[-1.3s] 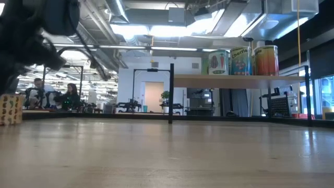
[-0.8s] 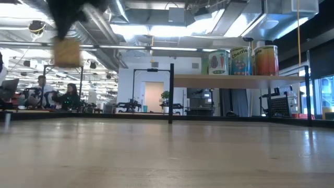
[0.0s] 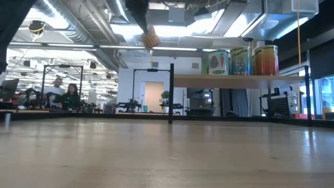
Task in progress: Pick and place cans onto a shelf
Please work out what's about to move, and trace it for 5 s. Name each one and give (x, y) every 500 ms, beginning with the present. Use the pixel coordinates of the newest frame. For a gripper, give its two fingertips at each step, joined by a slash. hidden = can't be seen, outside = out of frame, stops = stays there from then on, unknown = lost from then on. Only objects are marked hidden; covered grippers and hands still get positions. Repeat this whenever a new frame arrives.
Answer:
orange can with bean pattern: (150, 39) (161, 60) (172, 82) (180, 101) (177, 109) (175, 115) stops
robot's left gripper: (147, 31)/(147, 31) (155, 37)/(155, 37) (167, 55)/(167, 55) (174, 90)/(174, 90) (175, 98)/(175, 98) (168, 86)/(167, 85) (165, 45)/(164, 43) outside outside stops
robot's right gripper: outside outside outside outside outside outside outside outside/(222, 6) (201, 44)/(199, 49) (186, 85)/(189, 89) (183, 100)/(185, 104)

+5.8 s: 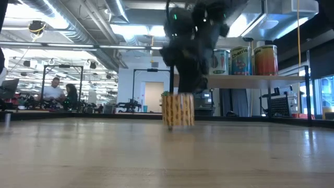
orange can with bean pattern: (178, 110) (179, 36) (183, 39) (183, 50) (183, 62) (183, 70) stops
robot's right gripper: (179, 101)/(179, 101) (178, 35)/(178, 36) (184, 36)/(184, 36) (187, 62)/(187, 62) (184, 69)/(185, 70) (180, 55)/(182, 56) (175, 58)/(175, 58) (179, 69)/(179, 69) (174, 47)/(174, 47) (183, 10)/(183, 10) (185, 5)/(185, 5)

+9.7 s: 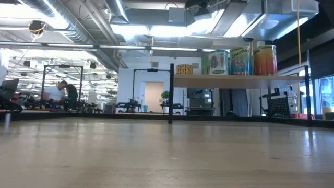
pink can with circle pattern: hidden hidden (0, 39) (52, 64) (105, 89) (157, 114) stops
robot's left gripper: outside outside outside (120, 46)/(120, 46) (163, 81)/(163, 81) (163, 96)/(163, 95) (168, 68)/(168, 67) (158, 5)/(158, 3) outside outside outside
robot's right gripper: (187, 6)/(187, 6) (188, 5)/(188, 5) outside outside outside outside outside outside (202, 20)/(199, 23) (188, 34)/(183, 37) (181, 79)/(173, 79)

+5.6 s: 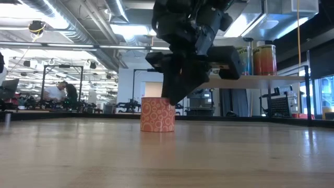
pink can with circle pattern: (158, 114) (161, 114) (160, 90) (164, 48) (188, 36) (192, 53) (190, 61) (188, 65) (185, 65) stops
robot's right gripper: (173, 104)/(165, 102) (166, 105)/(165, 105) (168, 82)/(168, 82) (167, 31)/(167, 31) (187, 26)/(187, 26) (186, 44)/(186, 44) (180, 54)/(180, 54) (181, 61)/(181, 61) (177, 58)/(180, 59) (182, 34)/(183, 34) outside

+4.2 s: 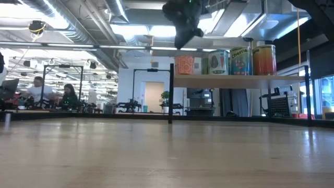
robot's left gripper: outside outside outside outside outside outside outside (82, 18)/(82, 18) (85, 44)/(85, 44) stops
robot's right gripper: (176, 49)/(178, 50) (191, 24)/(191, 24) outside outside outside outside outside (267, 30)/(267, 30) (268, 42)/(268, 42) (263, 57)/(262, 57) (260, 57)/(260, 57)

